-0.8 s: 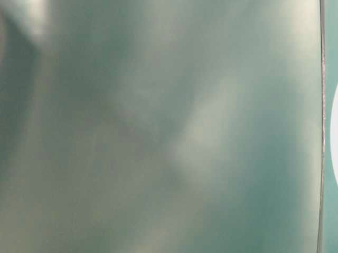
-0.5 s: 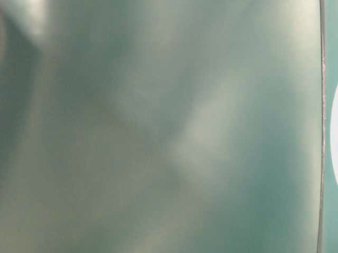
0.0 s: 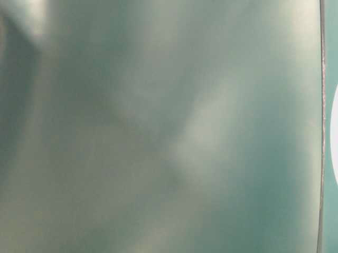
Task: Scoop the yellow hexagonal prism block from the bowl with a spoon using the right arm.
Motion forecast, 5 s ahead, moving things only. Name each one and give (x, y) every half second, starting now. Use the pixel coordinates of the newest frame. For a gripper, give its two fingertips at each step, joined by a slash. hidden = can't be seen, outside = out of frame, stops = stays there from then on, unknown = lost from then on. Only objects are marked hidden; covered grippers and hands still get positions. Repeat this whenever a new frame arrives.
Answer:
red spoon: hidden hidden hidden hidden hidden hidden hidden hidden hidden (334, 37) (323, 39)

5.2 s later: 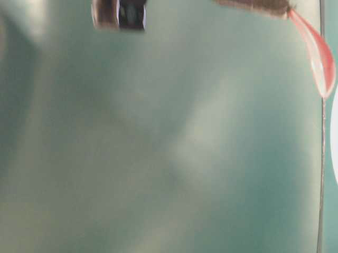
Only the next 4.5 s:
red spoon: (314, 40) (316, 55) (320, 62) (332, 71) hidden hidden (335, 131) (323, 137) (272, 130) (221, 124)
black and white gripper: (288, 13)/(290, 9) (298, 48)/(300, 45) (305, 59)/(306, 56) (328, 71)/(329, 68) (337, 79)/(337, 76) (337, 107)/(337, 104) (333, 131)/(335, 127) (315, 133)/(318, 129) (263, 119)/(268, 115) (211, 104)/(218, 101)

